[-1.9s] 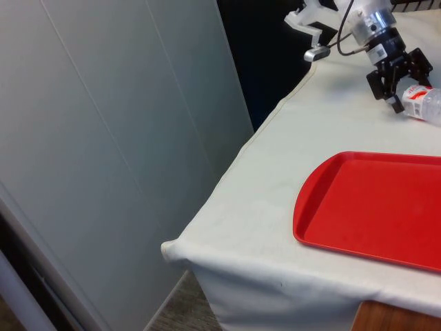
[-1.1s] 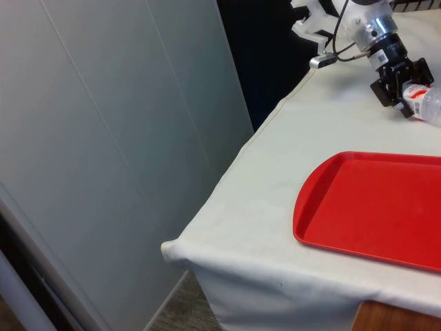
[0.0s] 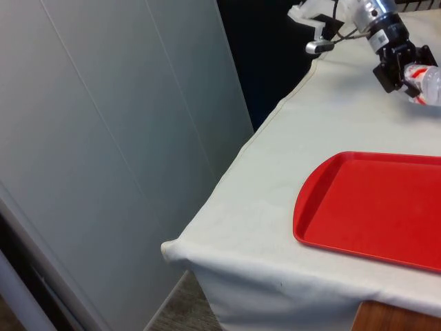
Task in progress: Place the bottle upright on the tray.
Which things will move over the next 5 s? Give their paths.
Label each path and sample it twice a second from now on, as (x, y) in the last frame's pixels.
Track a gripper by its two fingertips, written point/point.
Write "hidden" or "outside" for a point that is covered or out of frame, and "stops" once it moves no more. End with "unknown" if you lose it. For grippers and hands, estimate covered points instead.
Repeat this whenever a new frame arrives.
clear plastic bottle: (426, 85) (425, 75) (423, 68) (421, 68) (418, 75) (417, 81) (416, 87) (411, 91) (407, 93) (404, 94) (399, 93)
black robot gripper: (415, 94)/(428, 83) (413, 85)/(426, 73) (411, 79)/(424, 68) (406, 77)/(420, 67) (399, 85)/(414, 74) (398, 90)/(413, 79) (398, 94)/(413, 83) (391, 97)/(406, 86) (385, 99)/(401, 88) (380, 97)/(396, 87) (374, 94)/(390, 85)

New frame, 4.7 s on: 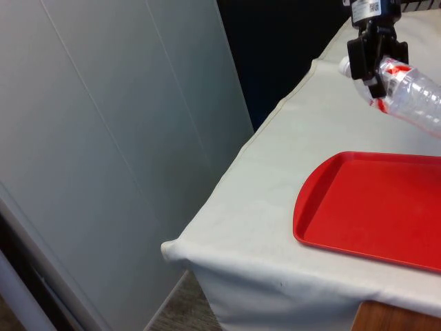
clear plastic bottle: (402, 94) (397, 93) (391, 93) (386, 92) (385, 92) (399, 93) (404, 96) (401, 100) (395, 106) (384, 110) (376, 113)
black robot gripper: (378, 96)/(394, 86) (371, 93)/(387, 84) (365, 90)/(380, 83) (359, 88)/(374, 81) (358, 86)/(373, 81) (371, 87)/(383, 81) (377, 88)/(387, 83) (374, 91)/(383, 86) (370, 97)/(377, 90) (360, 101)/(366, 94) (352, 105)/(357, 97)

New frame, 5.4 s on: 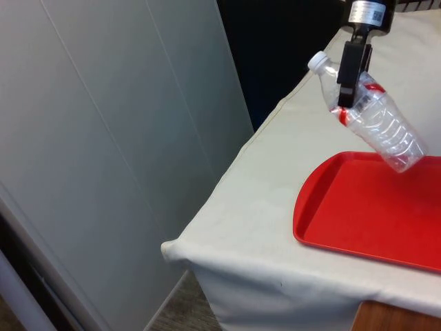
clear plastic bottle: (369, 114) (361, 118) (353, 121) (345, 124) (340, 126) (334, 128) (327, 128) (324, 128) (325, 130) (321, 133) (316, 137)
black robot gripper: (345, 106)/(350, 99) (338, 110)/(341, 101) (331, 113)/(334, 104) (324, 116)/(326, 105) (320, 119)/(321, 108) (315, 121)/(316, 110) (308, 122)/(309, 110) (306, 122)/(306, 111) (307, 123)/(309, 112) (303, 128)/(305, 115) (298, 131)/(300, 119)

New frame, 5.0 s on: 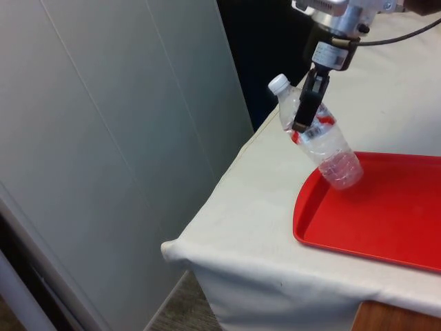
clear plastic bottle: (316, 137) (317, 137) (317, 138) (319, 138) (326, 137) (337, 143) (345, 147) (350, 148) (353, 147) stops
black robot gripper: (298, 131)/(300, 119) (299, 132)/(301, 119) (300, 132)/(301, 120) (302, 132)/(303, 120) (309, 131)/(310, 119) (320, 135)/(321, 123) (328, 140)/(329, 128) (334, 142)/(334, 129) (338, 140)/(337, 128) (340, 139)/(340, 127) (340, 143)/(340, 123)

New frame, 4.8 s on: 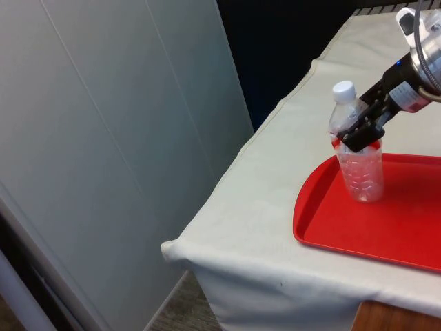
black robot gripper: (342, 138)/(341, 126) (337, 150)/(338, 118) (338, 150)/(338, 117) (349, 139)/(348, 109) (360, 129)/(357, 102) (363, 108)/(360, 87) (360, 79)/(358, 68) (357, 47)/(360, 32) (355, 20)/(359, 8) (353, 6)/(357, 1) (349, 5)/(354, 0)

